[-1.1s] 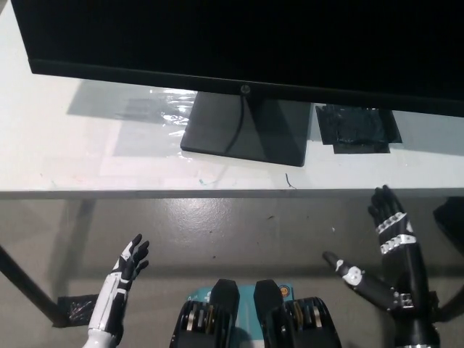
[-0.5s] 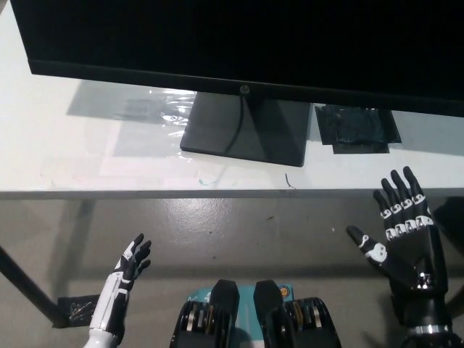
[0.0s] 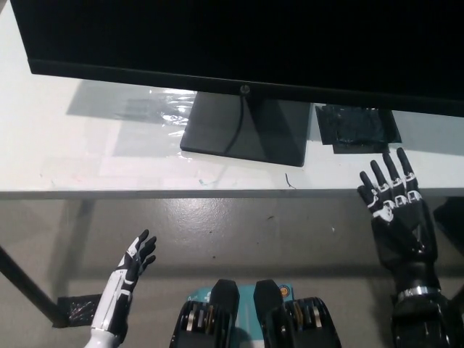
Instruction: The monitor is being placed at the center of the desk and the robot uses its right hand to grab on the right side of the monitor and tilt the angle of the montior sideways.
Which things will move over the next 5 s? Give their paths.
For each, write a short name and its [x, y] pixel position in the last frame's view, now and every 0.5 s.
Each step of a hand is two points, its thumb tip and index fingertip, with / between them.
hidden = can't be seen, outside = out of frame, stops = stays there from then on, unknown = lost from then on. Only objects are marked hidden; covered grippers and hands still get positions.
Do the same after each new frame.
black HP monitor: [248, 57] [248, 57] [248, 57] [248, 56] [246, 55] [242, 52] [239, 49] [238, 47] [246, 47] stops
left robot hand: [154, 246]/[147, 231] [159, 253]/[152, 236] [162, 252]/[154, 236] [163, 251]/[155, 235] [162, 251]/[154, 235] [162, 252]/[154, 236] [162, 252]/[154, 236] [163, 252]/[155, 236] [164, 254]/[156, 238] [165, 257]/[157, 242] [165, 258]/[157, 242]
right robot hand: [360, 189]/[399, 149] [360, 165]/[382, 137] [367, 126]/[367, 120] [368, 104]/[358, 108] [363, 94]/[353, 103] [358, 85]/[348, 95] [356, 73]/[347, 87] [347, 44]/[345, 68] [356, 64]/[359, 82] [377, 160]/[396, 143] [407, 239]/[435, 199]

